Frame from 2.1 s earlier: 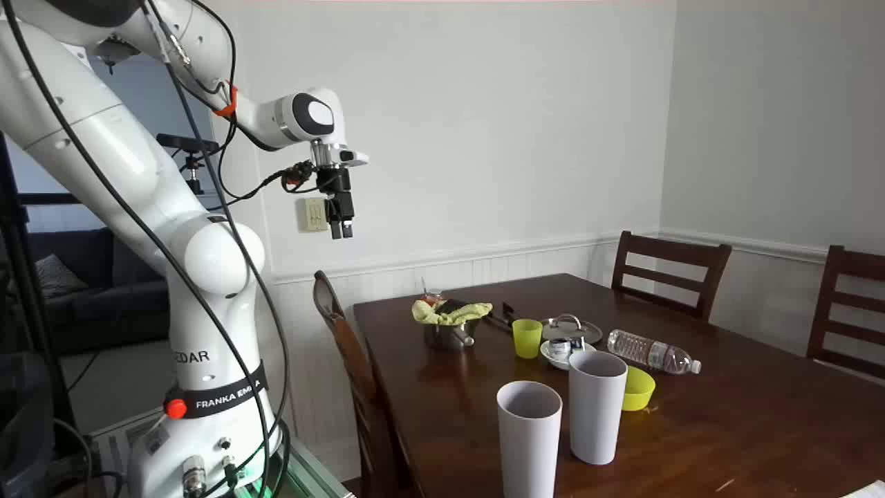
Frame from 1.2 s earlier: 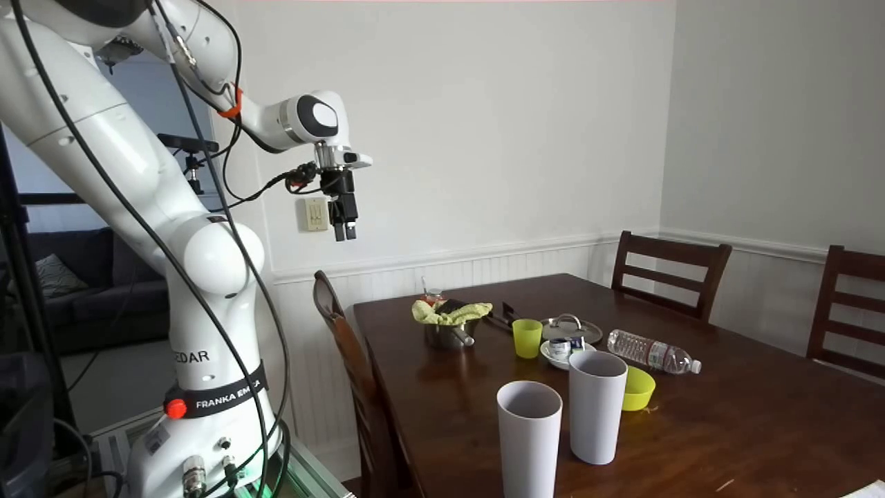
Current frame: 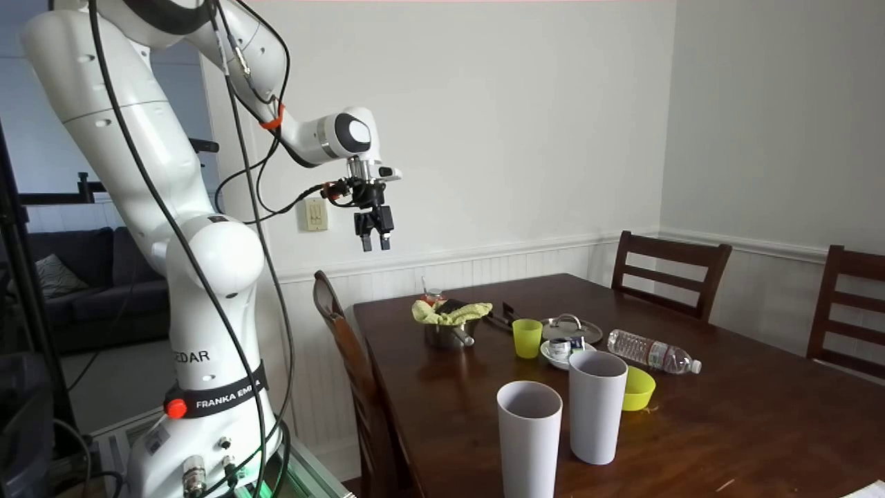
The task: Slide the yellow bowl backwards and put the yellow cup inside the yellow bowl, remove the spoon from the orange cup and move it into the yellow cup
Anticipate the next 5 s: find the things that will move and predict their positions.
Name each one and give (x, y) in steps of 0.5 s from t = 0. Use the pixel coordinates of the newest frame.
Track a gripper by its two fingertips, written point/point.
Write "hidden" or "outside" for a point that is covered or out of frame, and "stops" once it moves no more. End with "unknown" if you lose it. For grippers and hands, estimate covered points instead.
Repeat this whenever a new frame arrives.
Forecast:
gripper: (387, 249)/(370, 250) (414, 274)/(397, 271) (432, 279)/(419, 275) (432, 279)/(419, 275) (480, 278)/(467, 270) (535, 288)/(527, 273) (549, 313)/(552, 295) (557, 332)/(565, 312) (555, 342)/(568, 322) (569, 363)/(588, 342) (586, 378)/(606, 356)

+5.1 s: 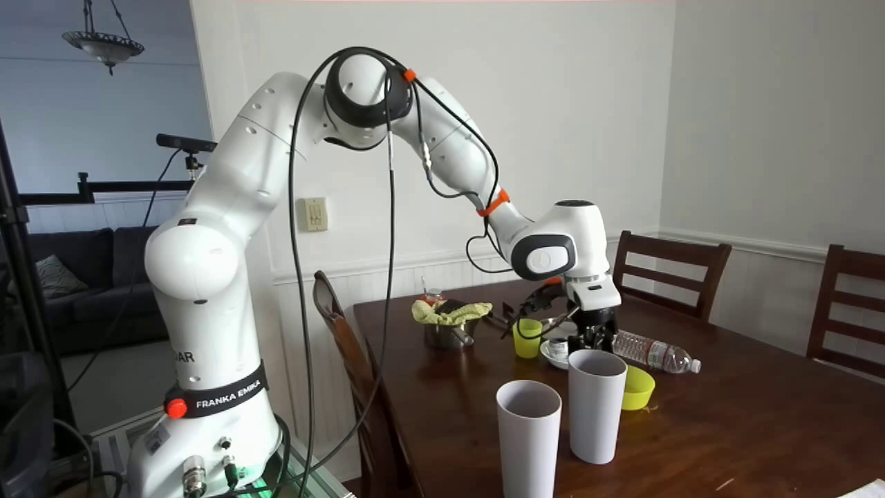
yellow bowl: (626, 387) (626, 387) (616, 386) (588, 383) (566, 381) (547, 379) (528, 377) stops
gripper: (588, 379)/(608, 358) (597, 394)/(612, 378) (595, 396)/(599, 392) (583, 392)/(584, 391) (552, 389)/(553, 389) (533, 388)/(532, 387) (535, 394)/(527, 383) (547, 351)/(533, 334) (545, 322)/(535, 305) (541, 333)/(532, 316) (538, 343)/(528, 326)

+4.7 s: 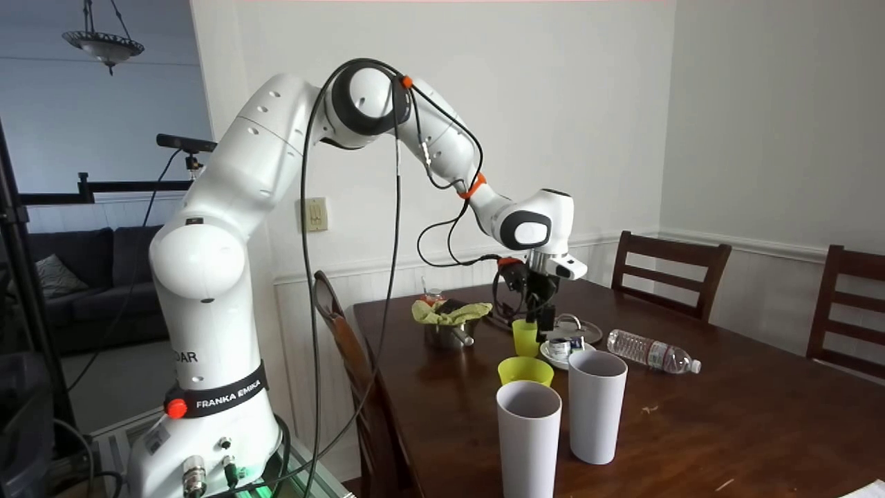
yellow cup: (527, 338) (527, 338) (528, 334) (528, 331) (520, 322) (526, 340) (524, 356) (526, 365) stops
gripper: (541, 341)/(531, 323) (535, 344)/(528, 330) (534, 341)/(532, 337) (534, 333)/(534, 332) (525, 323)/(524, 323) (531, 340)/(530, 339) (528, 356)/(528, 355) (527, 368)/(527, 366) (534, 354)/(531, 341) (524, 313)/(514, 297) (495, 289)/(477, 278)

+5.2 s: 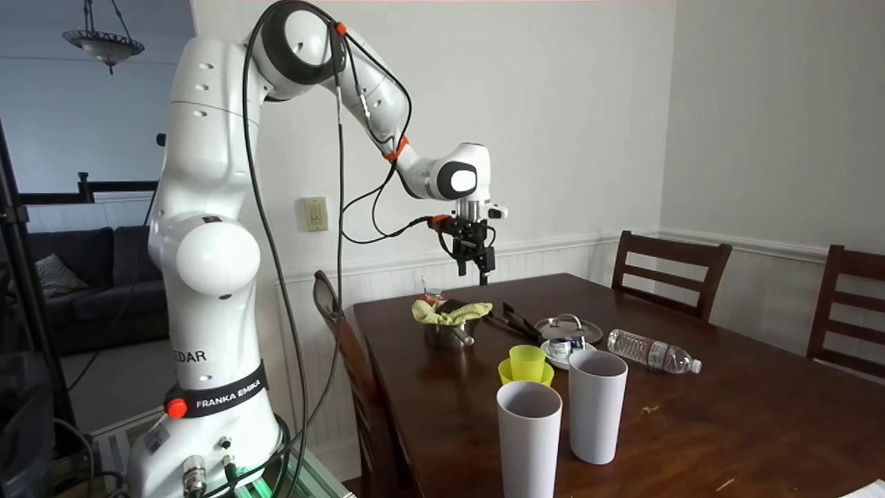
gripper: (484, 284)/(465, 276) (483, 285)/(463, 278) (470, 276)/(449, 269) (454, 271)/(434, 264) (452, 276)/(434, 269) (437, 279)/(420, 272) (430, 282)/(416, 276) stops

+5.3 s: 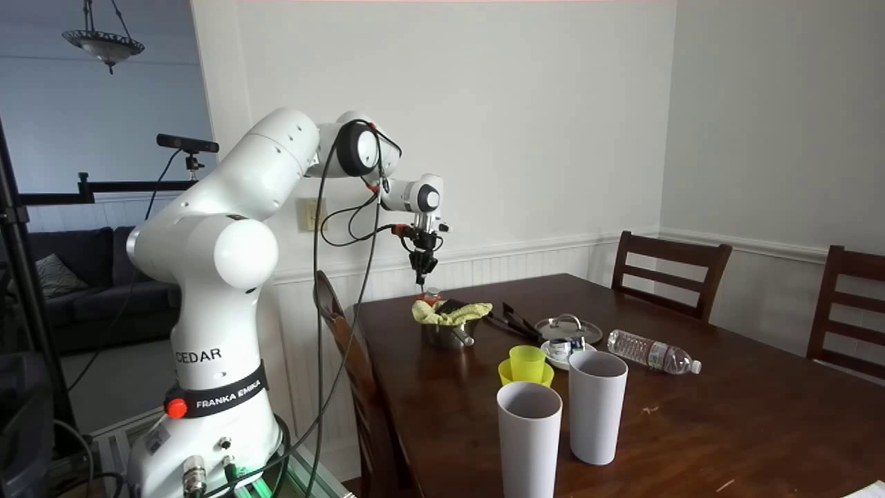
metal spoon: (425, 293) (425, 292) (426, 291) (426, 288) (426, 284) (426, 280) (428, 270) (433, 259) (440, 247) (447, 250) (452, 253)
gripper: (422, 283)/(420, 283) (423, 281)/(422, 281) (425, 279)/(424, 279) (425, 279)/(424, 278) (423, 272)/(423, 272) (424, 266)/(424, 266) (425, 258)/(425, 258) (430, 244)/(429, 244) (438, 230)/(438, 230) (450, 233)/(449, 233) (450, 236)/(449, 236)

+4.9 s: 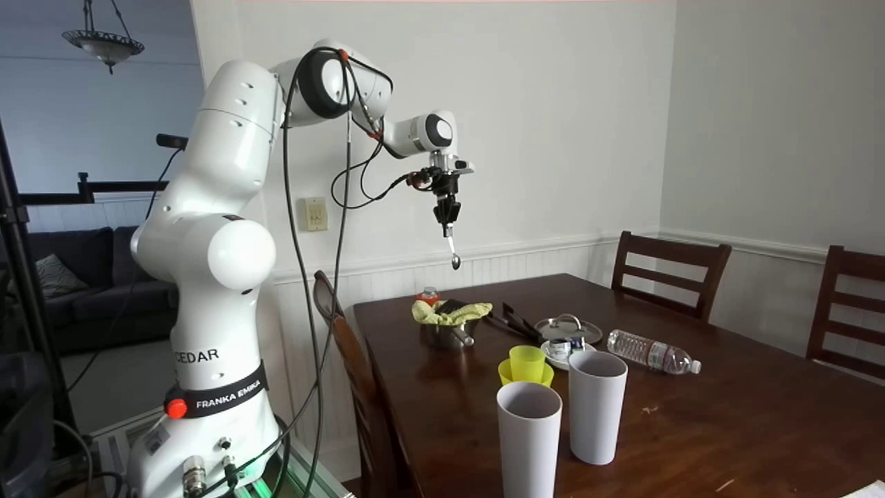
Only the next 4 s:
metal spoon: (452, 253) (462, 258) (473, 270) (481, 283) (491, 294) (501, 305) (520, 321) (521, 343) (519, 357)
gripper: (450, 236)/(449, 236) (457, 239)/(456, 239) (469, 249)/(469, 249) (479, 269)/(479, 269) (479, 271)/(479, 271) (497, 285)/(496, 285) (517, 303)/(516, 302) (516, 325)/(515, 325) (513, 338)/(513, 338)

